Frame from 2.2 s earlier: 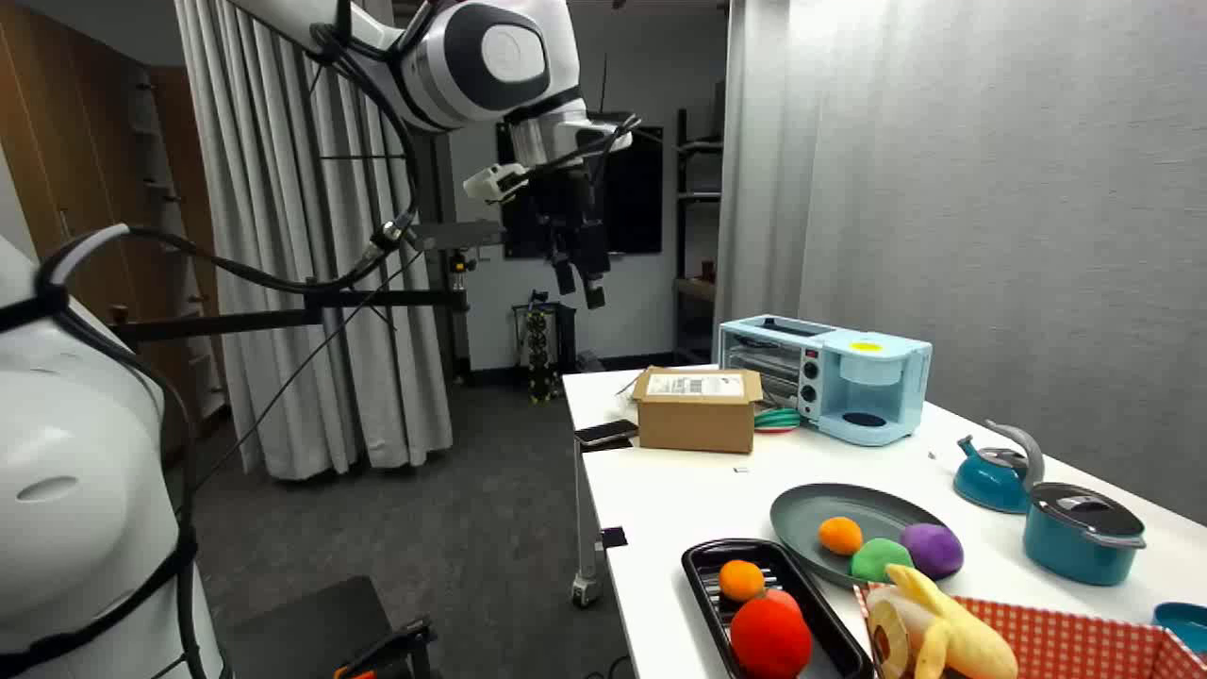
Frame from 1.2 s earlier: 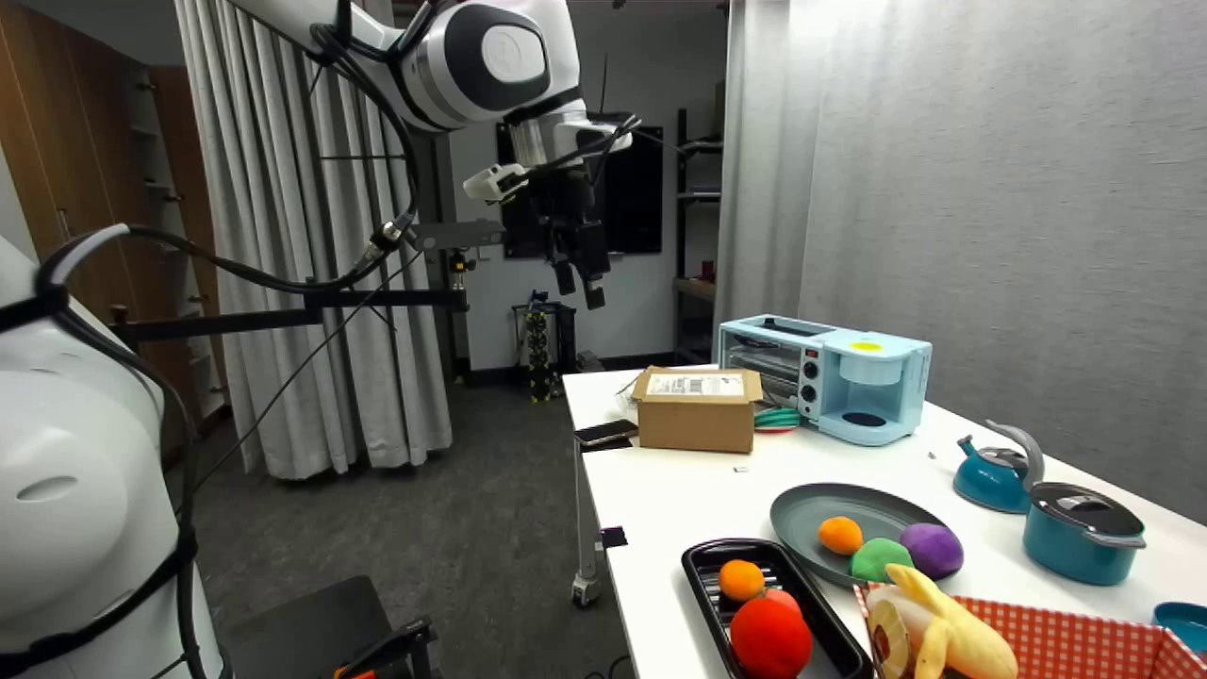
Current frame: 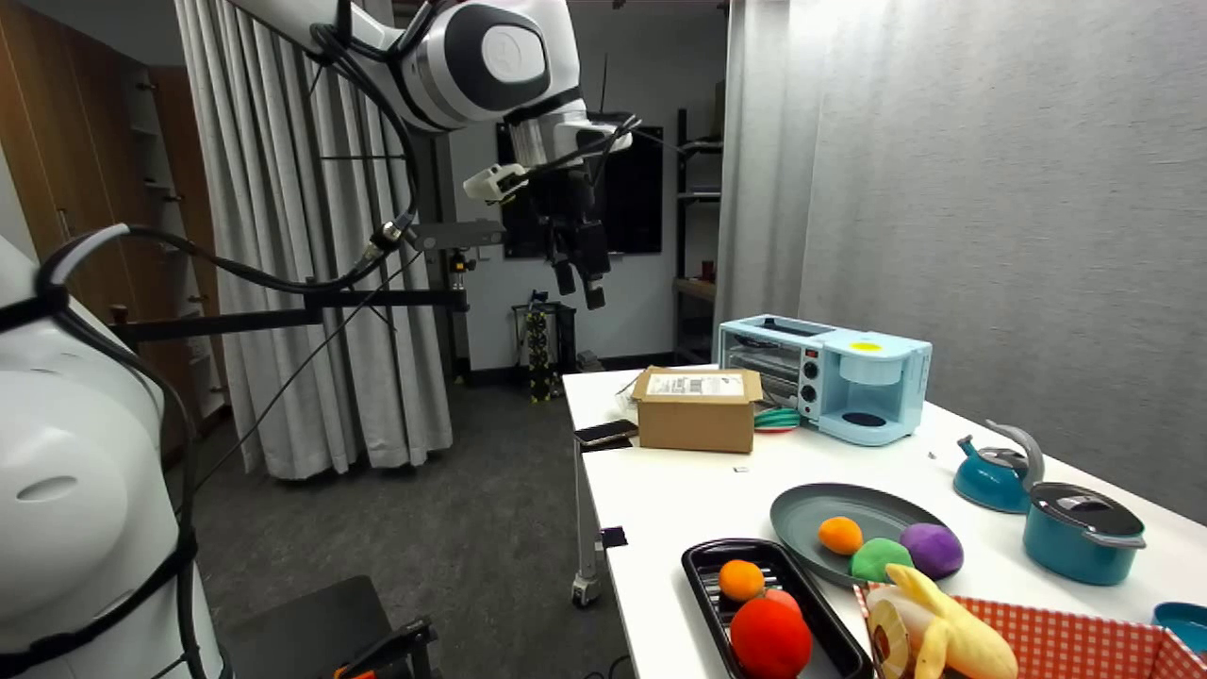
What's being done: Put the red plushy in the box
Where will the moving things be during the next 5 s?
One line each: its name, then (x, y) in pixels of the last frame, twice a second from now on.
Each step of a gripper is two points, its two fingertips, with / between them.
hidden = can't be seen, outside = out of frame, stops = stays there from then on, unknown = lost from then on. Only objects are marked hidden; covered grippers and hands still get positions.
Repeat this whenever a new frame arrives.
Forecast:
gripper: (598, 305)/(571, 293) (598, 305)/(571, 293) (636, 258)/(608, 254) (692, 269)/(665, 269) (705, 275)/(686, 282) (697, 294)/(682, 302) (698, 301)/(683, 309) (716, 414)/(700, 413) (737, 520)/(717, 508) (730, 588)/(706, 569) (768, 635)/(737, 608)

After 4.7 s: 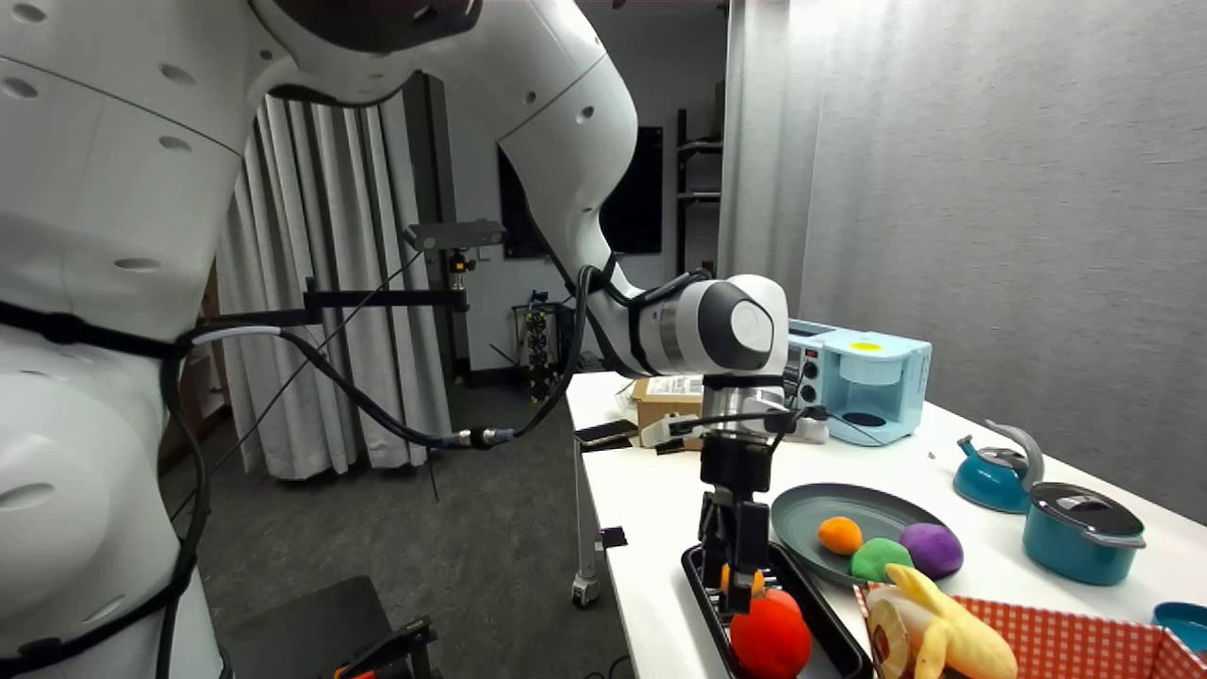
red plush tomato: (769, 638) (778, 641) (779, 641) (786, 641) (817, 572) (850, 497) (930, 461) (991, 465) (1028, 499) (1019, 569) (995, 652)
gripper: (737, 609)/(712, 587) (782, 638)/(746, 611) (796, 640)/(755, 613) (805, 663)/(772, 639) (816, 621)/(799, 611) (857, 513)/(844, 508) (951, 467)/(936, 465) (998, 471)/(987, 467) (1053, 514)/(1047, 509) (1016, 543)/(1010, 535) (969, 536)/(964, 523)

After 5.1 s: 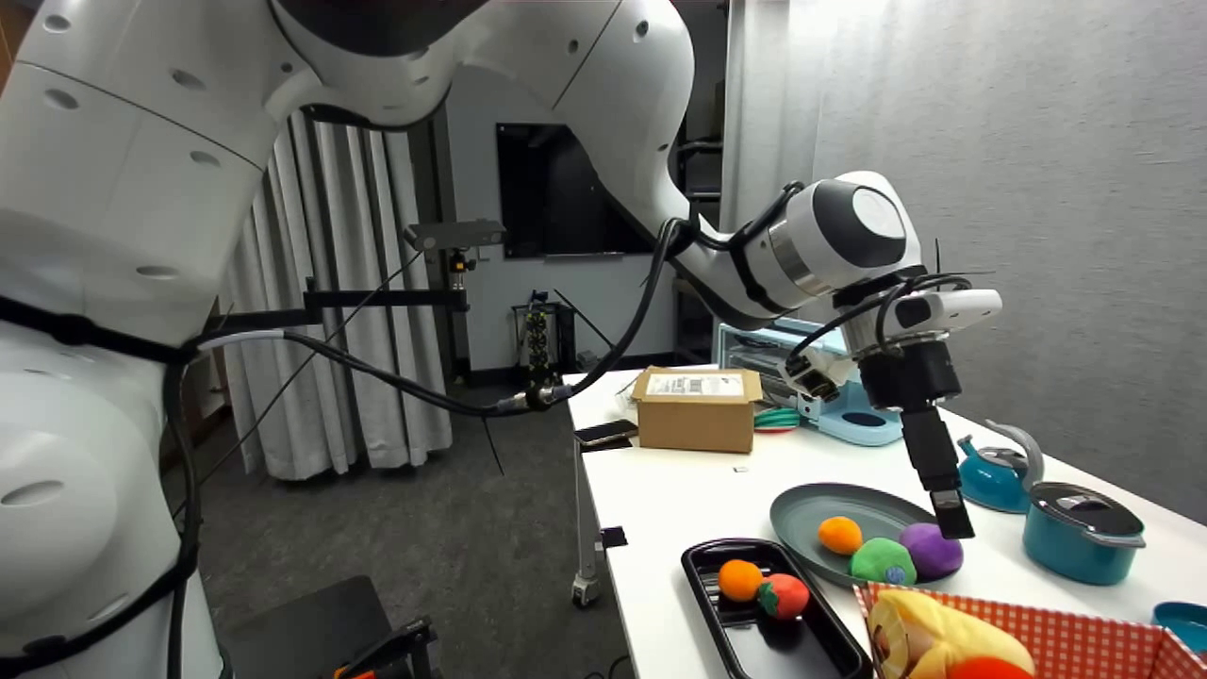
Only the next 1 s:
red plush tomato: (988, 673) (1046, 672) (1068, 673)

